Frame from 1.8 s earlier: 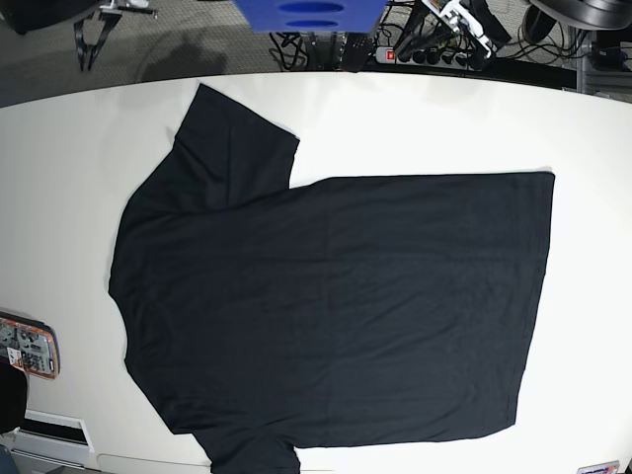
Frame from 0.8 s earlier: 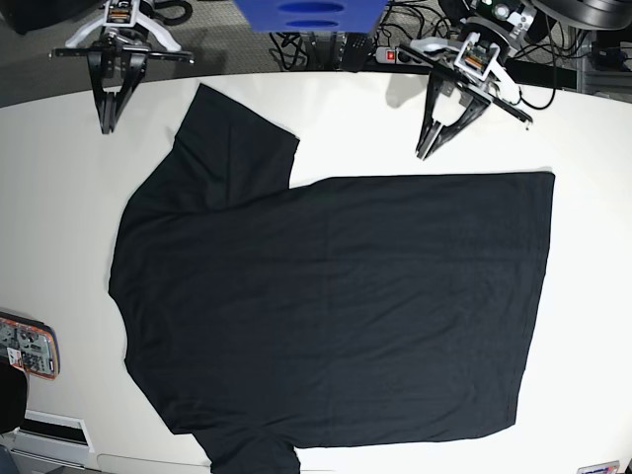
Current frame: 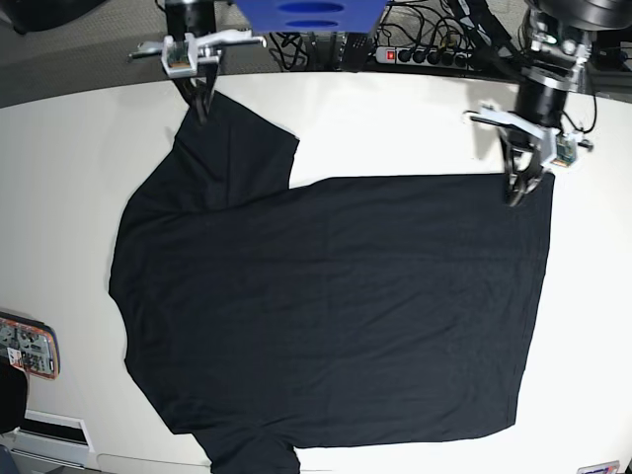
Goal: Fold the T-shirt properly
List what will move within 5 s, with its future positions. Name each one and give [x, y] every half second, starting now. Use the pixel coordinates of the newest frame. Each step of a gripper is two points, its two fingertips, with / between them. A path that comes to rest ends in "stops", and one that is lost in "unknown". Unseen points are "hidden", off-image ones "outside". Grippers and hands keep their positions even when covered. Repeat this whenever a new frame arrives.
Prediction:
robot's left gripper: [522, 209]/[521, 209] [530, 215]/[529, 215] [526, 230]/[524, 230] [502, 238]/[501, 238] [453, 262]/[452, 262] [438, 317]/[437, 317] [435, 329]/[434, 329] [436, 332]/[434, 332] [477, 347]/[475, 347] [484, 356]/[483, 356] [485, 356]/[484, 356]
robot's right gripper: [195, 119]/[195, 119] [199, 125]/[199, 125] [148, 194]/[148, 194] [67, 259]/[67, 259] [53, 258]/[53, 258] [46, 251]/[46, 251] [20, 278]/[20, 278] [97, 263]/[97, 263] [136, 299]/[136, 299] [161, 382]/[161, 382] [166, 350]/[166, 350]

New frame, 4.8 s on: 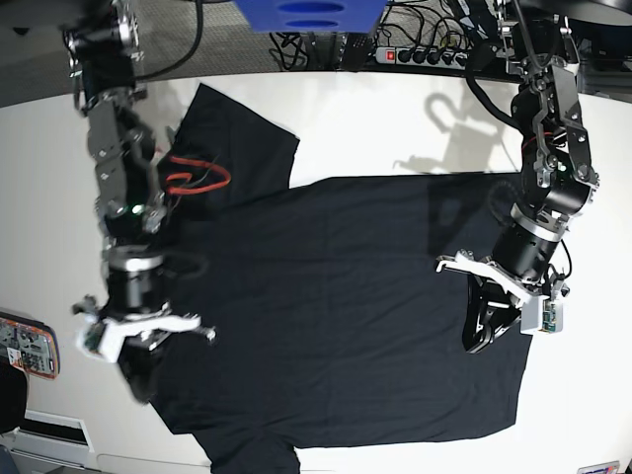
robot's left gripper: [485, 357]/[484, 357] [504, 354]/[503, 354] [494, 273]/[493, 273] [513, 240]/[511, 239] [521, 233]/[520, 232] [521, 233]/[520, 233] [520, 231]/[519, 231] [514, 227]/[505, 223] [512, 221]/[503, 217] stops
robot's right gripper: [139, 389]/[139, 389] [199, 292]/[199, 292] [218, 214]/[218, 214] [264, 183]/[260, 190] [238, 194]/[230, 200] [230, 168]/[221, 175] [223, 136]/[215, 143] [220, 100]/[202, 118] [212, 106]/[196, 121] [214, 100]/[199, 116] [216, 120]/[201, 135]

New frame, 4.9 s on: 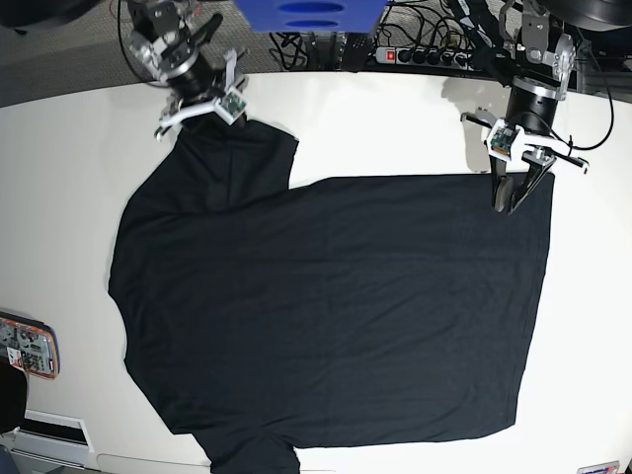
robot's left gripper: [512, 217]/[503, 213] [514, 211]/[505, 207] [538, 190]/[527, 181] [545, 182]/[535, 167] [539, 168]/[532, 151] [548, 175]/[540, 153] [542, 189]/[536, 168] [532, 195]/[529, 180] [535, 190]/[535, 189] [540, 201]/[540, 200] [539, 233]/[538, 233]
robot's right gripper: [216, 121]/[201, 135] [208, 123]/[207, 124] [205, 125]/[204, 126] [204, 125]/[203, 126] [203, 125]/[202, 126] [203, 125]/[202, 126] [204, 125]/[203, 126] [202, 125]/[201, 126] [201, 126]/[200, 127] [185, 136]/[184, 137] [175, 188]/[174, 189]

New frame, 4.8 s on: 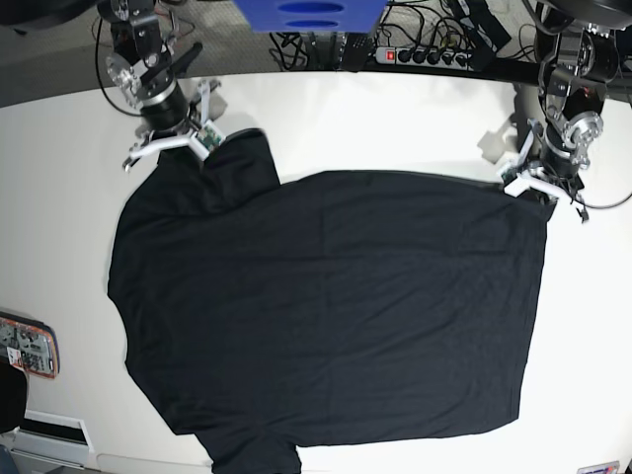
black T-shirt: [318, 299] [318, 311] [319, 327] [320, 334] [320, 334] [320, 334] [320, 334] [320, 335] [322, 337] stops
robot's left gripper: [542, 215]/[542, 214] [535, 257]/[535, 256] [538, 297]/[537, 296] [542, 309]/[541, 308] [542, 308]/[541, 308] [542, 308]/[542, 307] [543, 307]/[542, 306] [546, 308]/[545, 307] [555, 312]/[554, 311] [558, 302]/[557, 301] [558, 300]/[557, 299]
robot's right gripper: [175, 168]/[174, 169] [172, 221]/[171, 222] [166, 309]/[165, 310] [168, 299]/[167, 300] [172, 322]/[171, 323] [180, 325]/[179, 326] [195, 324]/[194, 325] [196, 332]/[195, 333] [176, 365]/[175, 366] [181, 332]/[180, 333] [175, 349]/[174, 349]

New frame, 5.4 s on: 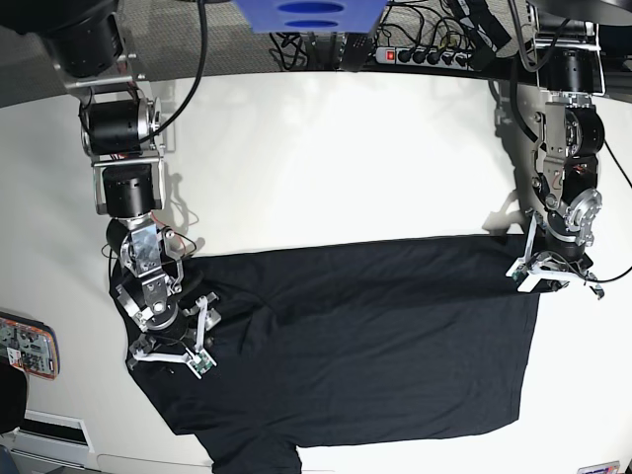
black T-shirt: [323, 340] [323, 340] [323, 340] [323, 340] [323, 340] [323, 340] [323, 340] [323, 340] [324, 338] [329, 331] [338, 319]
robot's left gripper: [557, 299]/[557, 298] [557, 302]/[557, 301] [558, 301]/[557, 300] [540, 298]/[539, 297] [546, 318]/[540, 306] [556, 336]/[526, 296] [526, 290]/[471, 277] [538, 279]/[487, 271] [535, 273]/[485, 268] [550, 240]/[501, 240] [549, 216]/[498, 213]
robot's right gripper: [187, 339]/[155, 361] [159, 362]/[121, 376] [152, 388]/[111, 397] [170, 358]/[128, 370] [172, 340]/[131, 352] [191, 337]/[147, 347] [218, 330]/[172, 334] [218, 289]/[176, 294] [217, 292]/[176, 296] [221, 257]/[180, 261] [222, 224]/[180, 229]

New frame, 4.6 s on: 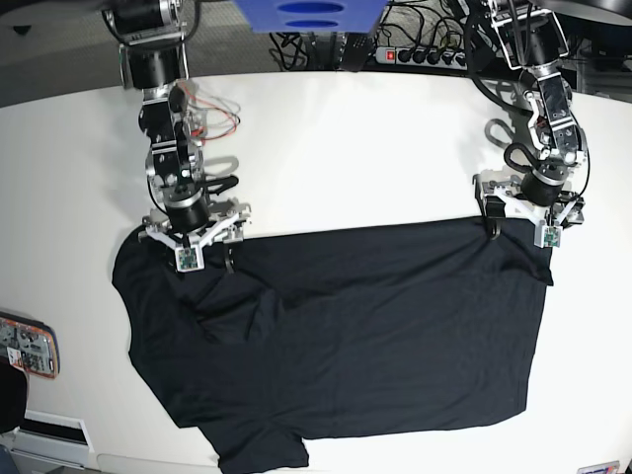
black T-shirt: [330, 329] [340, 317] [340, 317] [340, 317] [339, 317] [339, 318] [332, 308] [330, 287] [332, 259] [331, 236] [328, 221]
robot's left gripper: [551, 238]/[501, 237] [549, 216]/[498, 212] [550, 216]/[497, 210] [551, 217]/[498, 211] [564, 234]/[509, 227] [546, 226]/[495, 223] [537, 209]/[487, 209] [538, 186]/[488, 185] [568, 142]/[519, 145] [569, 121]/[520, 123] [564, 107]/[515, 109]
robot's right gripper: [222, 252]/[180, 257] [217, 225]/[174, 231] [205, 268]/[158, 277] [201, 265]/[158, 271] [204, 262]/[162, 267] [207, 262]/[167, 266] [204, 236]/[163, 241] [205, 203]/[163, 210] [203, 164]/[161, 172] [192, 133]/[150, 140] [185, 113]/[143, 120]

